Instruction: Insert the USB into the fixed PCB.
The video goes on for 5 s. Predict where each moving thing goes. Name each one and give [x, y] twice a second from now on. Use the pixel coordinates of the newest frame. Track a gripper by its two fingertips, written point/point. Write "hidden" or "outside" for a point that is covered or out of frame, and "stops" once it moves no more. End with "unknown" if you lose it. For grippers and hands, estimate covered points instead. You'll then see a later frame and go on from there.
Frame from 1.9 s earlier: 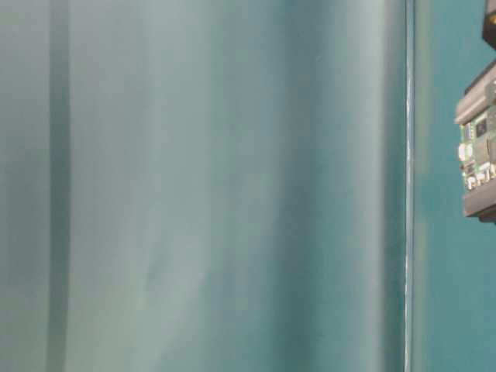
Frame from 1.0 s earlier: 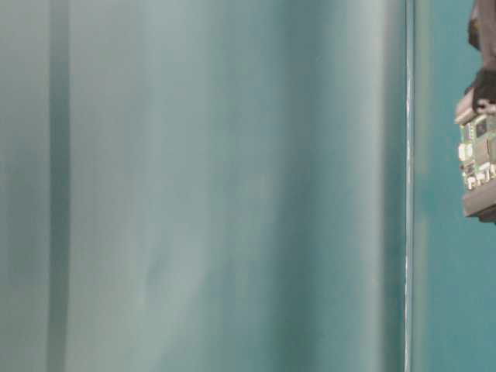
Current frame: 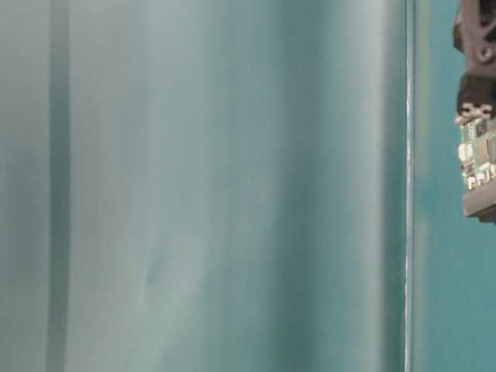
right gripper: outside outside outside outside [493, 140]/[487, 138] [492, 120]/[486, 118] [490, 87]/[484, 85] outside outside outside outside

